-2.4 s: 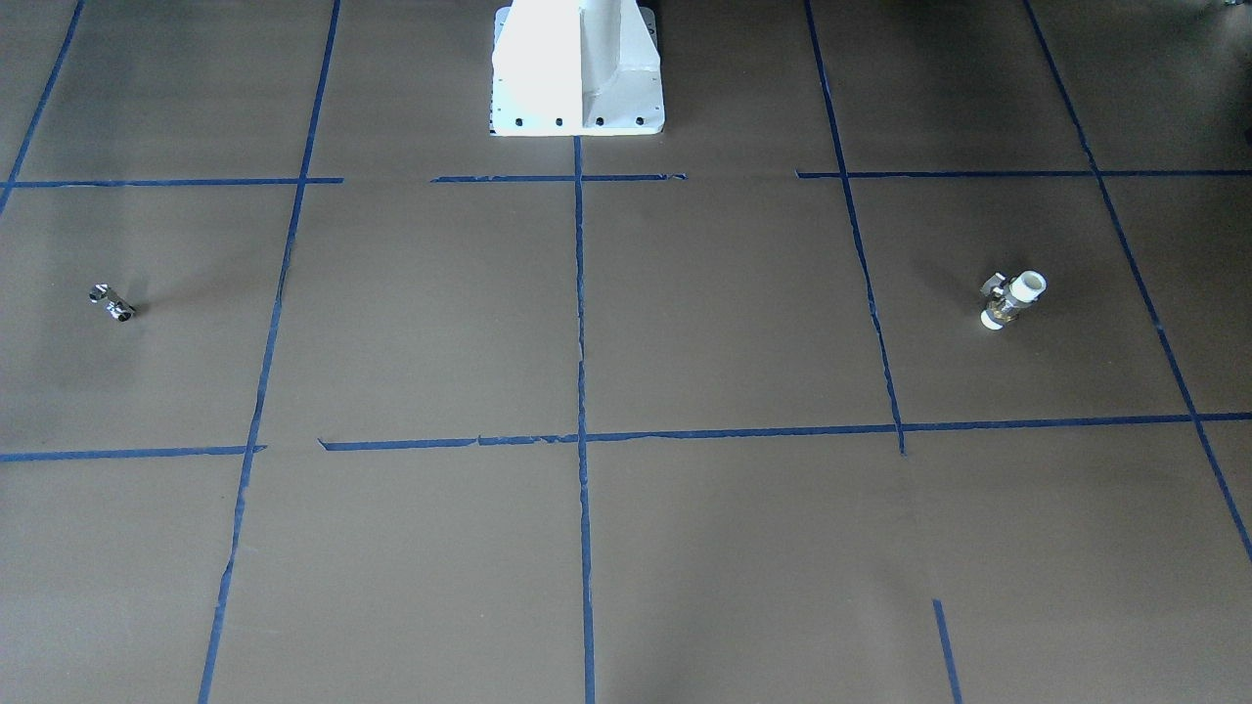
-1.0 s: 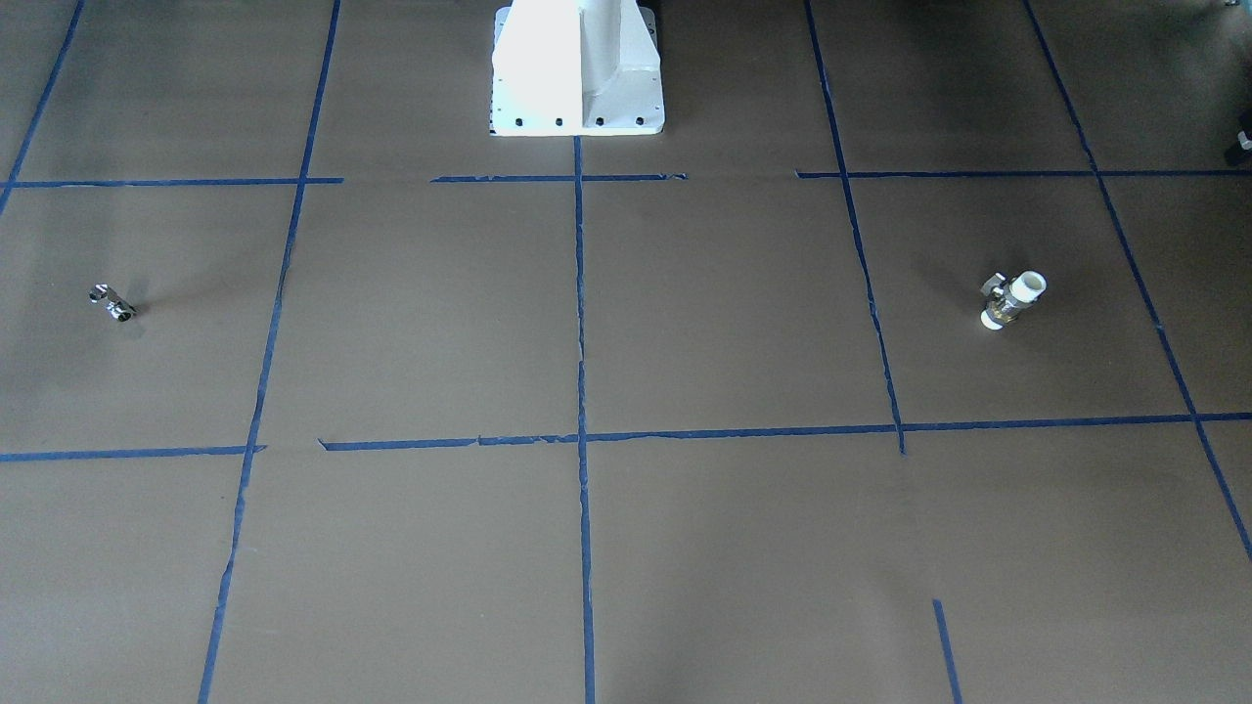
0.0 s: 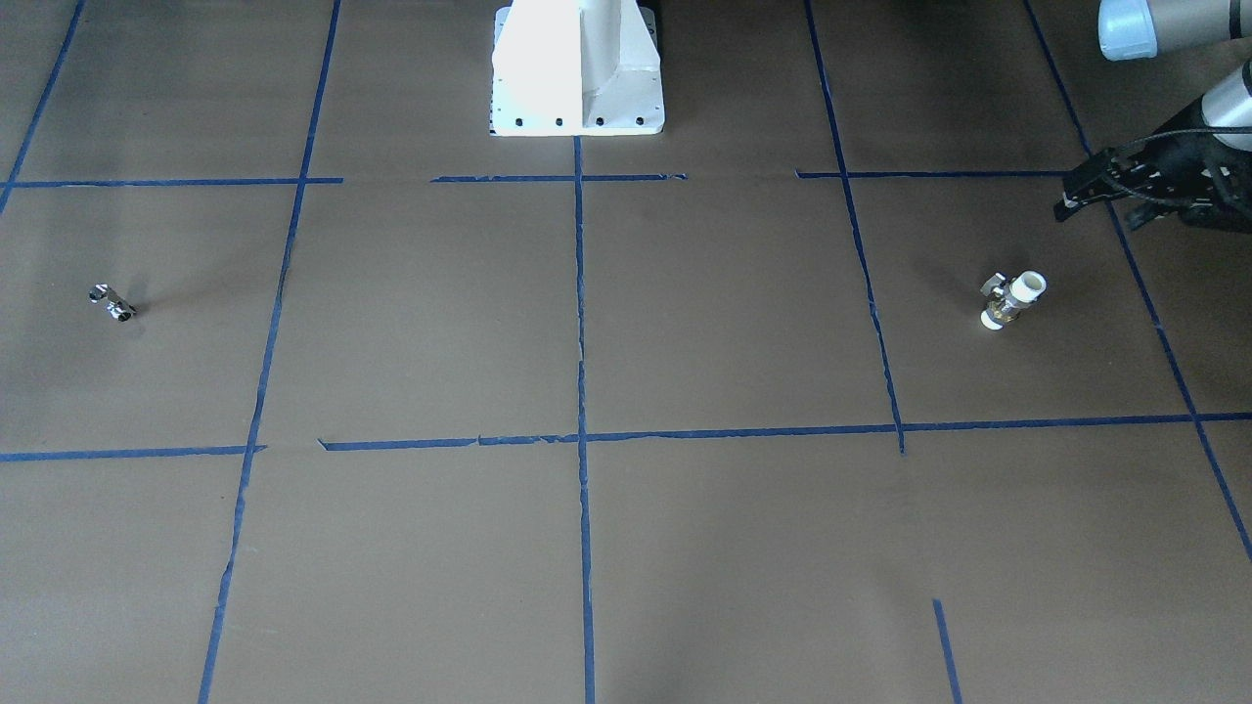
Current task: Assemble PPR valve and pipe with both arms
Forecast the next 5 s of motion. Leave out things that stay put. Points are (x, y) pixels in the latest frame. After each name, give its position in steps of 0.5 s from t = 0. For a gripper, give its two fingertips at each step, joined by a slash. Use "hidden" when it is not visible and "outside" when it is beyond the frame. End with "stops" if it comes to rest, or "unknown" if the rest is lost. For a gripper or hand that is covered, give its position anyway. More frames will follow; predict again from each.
white and brass PPR valve: (1011, 299) (1011, 299) (1011, 299) (1011, 299) (1011, 299) (935, 295) (848, 291) (749, 284) (641, 280) (610, 293) (581, 305)
robot's left gripper: (1128, 226)/(1061, 218) (1090, 266)/(1023, 263) (1074, 287)/(1007, 287) (1061, 288)/(997, 287) (1044, 289)/(998, 289) (1026, 289)/(1001, 289) (963, 301)/(937, 299) (761, 266)/(735, 263) (635, 283)/(608, 282) (602, 291)/(576, 292) (600, 290)/(573, 291)

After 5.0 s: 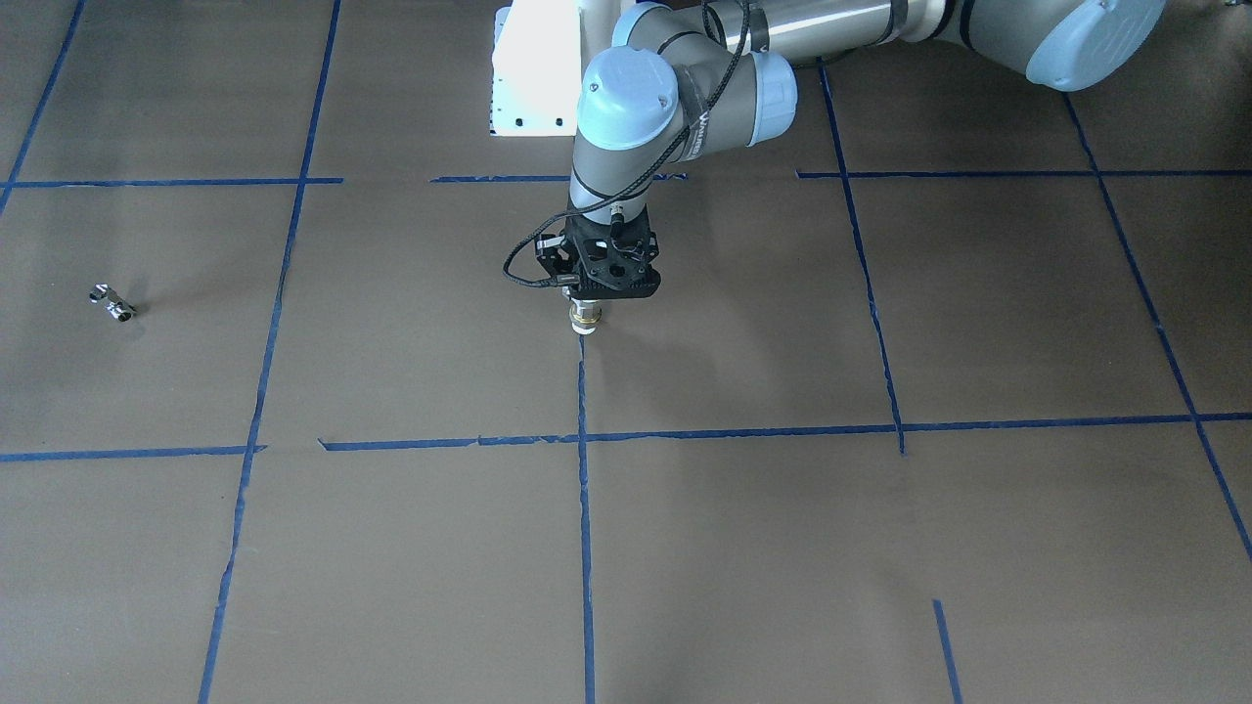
small metal pipe fitting: (112, 301) (112, 301) (112, 301) (112, 301) (112, 301) (112, 301) (112, 301) (112, 301) (112, 301) (117, 301) (169, 296)
robot's left gripper: (600, 290)/(573, 291) (597, 287)/(570, 288) (596, 285)/(567, 286) (611, 280)/(548, 280) (609, 262)/(539, 259) (658, 247)/(587, 242) (695, 244)/(625, 240) (697, 242)/(625, 237) (697, 241)/(625, 236) (696, 240)/(625, 234) (696, 232)/(623, 226)
robot's right gripper: outside outside outside outside outside (45, 226)/outside (111, 256)/(35, 270) (128, 269)/(58, 283) (145, 284)/(78, 299) (135, 292)/(96, 301) (137, 292)/(114, 297)

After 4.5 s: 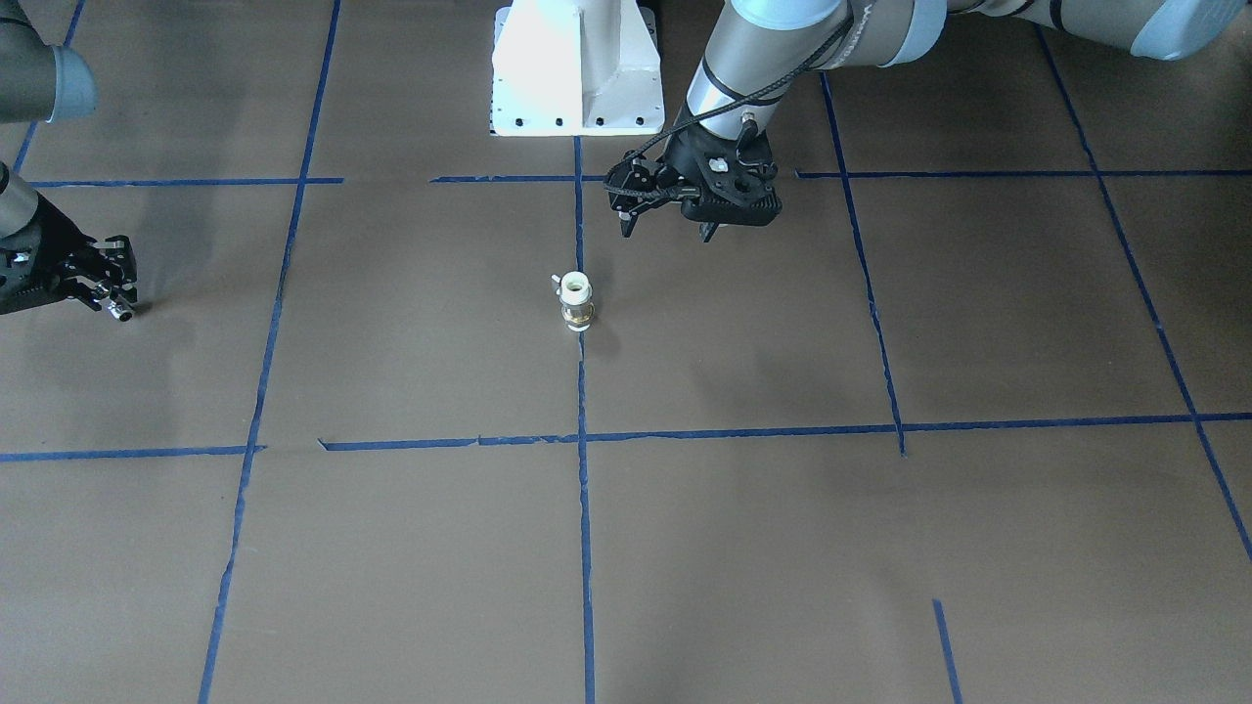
small metal pipe fitting: (112, 301) (164, 296) (216, 292) (327, 281) (440, 270) (554, 260) (570, 261) stops
robot's left gripper: (696, 240)/(625, 235) (695, 234)/(623, 227) (731, 218)/(660, 211) (792, 217)/(723, 212) (822, 220)/(754, 217) stops
robot's right gripper: (137, 292)/(94, 301) (132, 293)/(109, 298) (220, 285)/(197, 289) (420, 248)/(397, 248) (552, 247)/(528, 242) (576, 259)/(554, 254) (580, 263)/(558, 257) (581, 267)/(559, 261) stops

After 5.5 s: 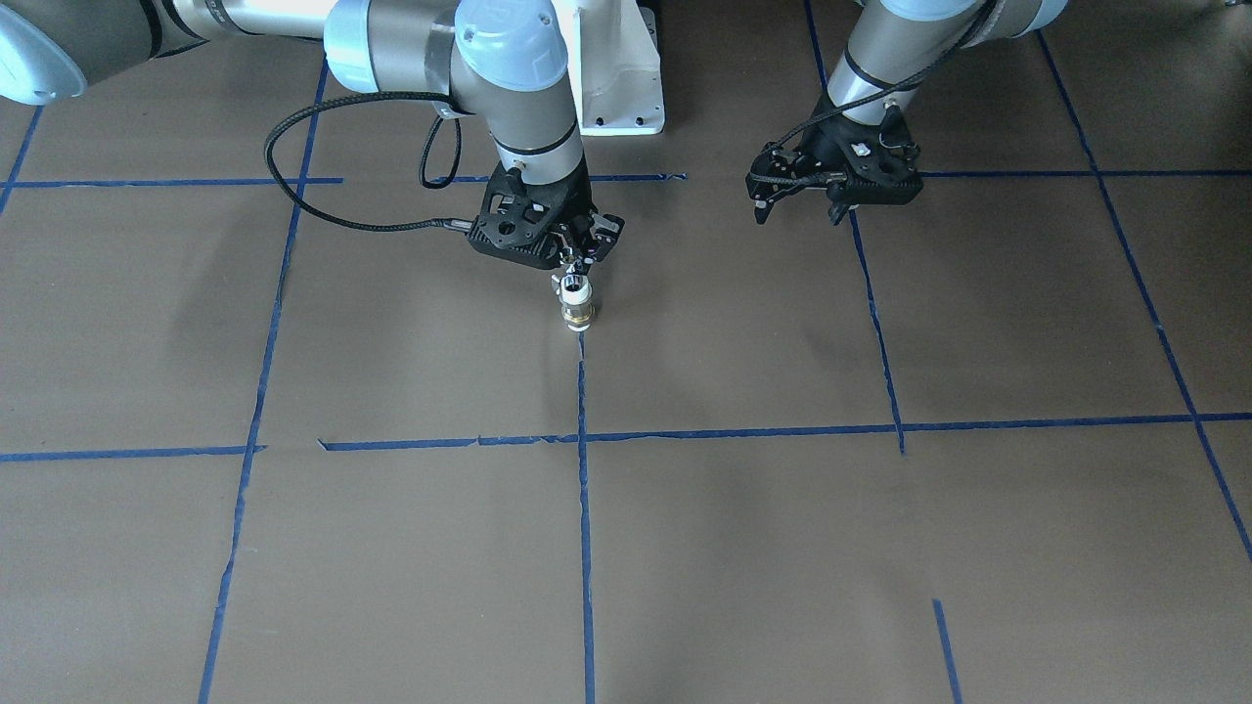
robot's left gripper: (826, 223)/(758, 222) (825, 222)/(758, 221) (826, 222)/(758, 221) (826, 221)/(758, 220) (827, 221)/(760, 220) (840, 223)/(773, 223) (900, 224)/(831, 220) (1021, 210)/(946, 200) (1153, 187)/(1075, 168) outside/(1219, 176) outside/(1218, 170)
robot's right gripper: (585, 273)/(563, 266) (582, 273)/(560, 267) (582, 274)/(560, 267) (596, 276)/(542, 261) (599, 270)/(530, 251) (472, 229)/(401, 217) (229, 247)/(148, 238) outside outside outside outside

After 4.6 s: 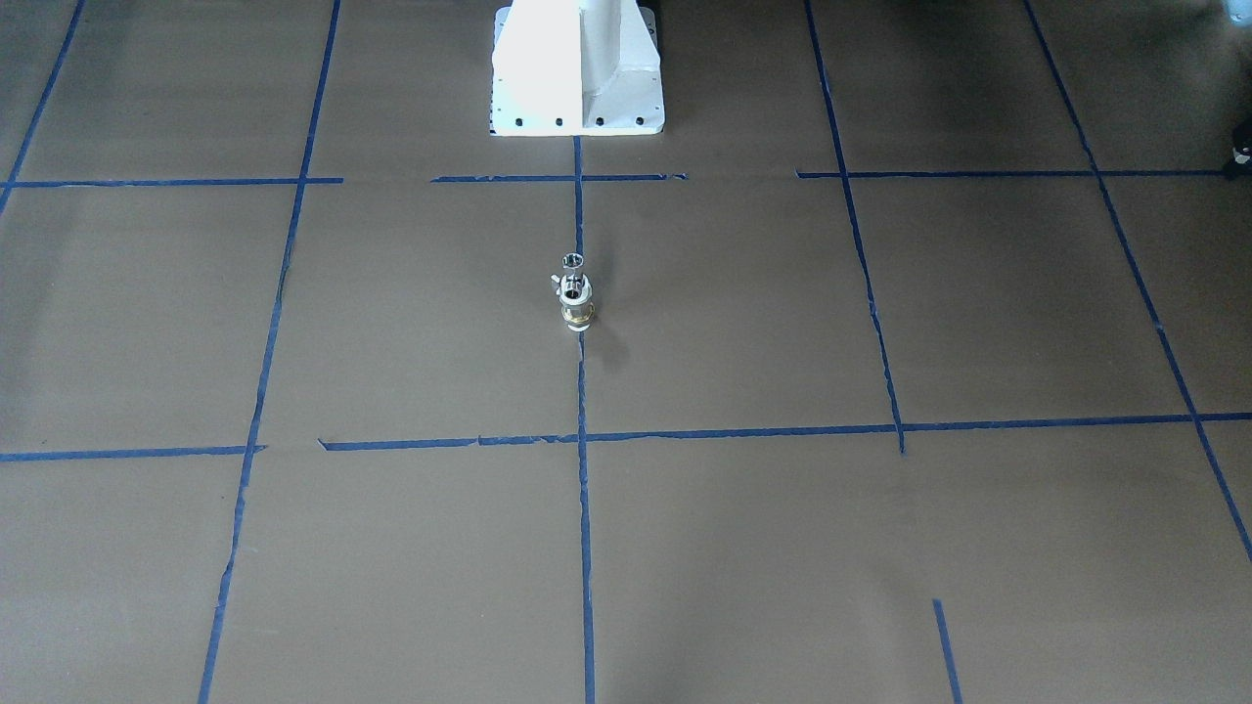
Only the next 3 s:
robot's left gripper: outside/(1228, 176) outside/(1217, 171) outside/(1218, 181) outside/(1218, 173) outside/(1223, 175) outside/(1227, 188) outside/(1232, 203)

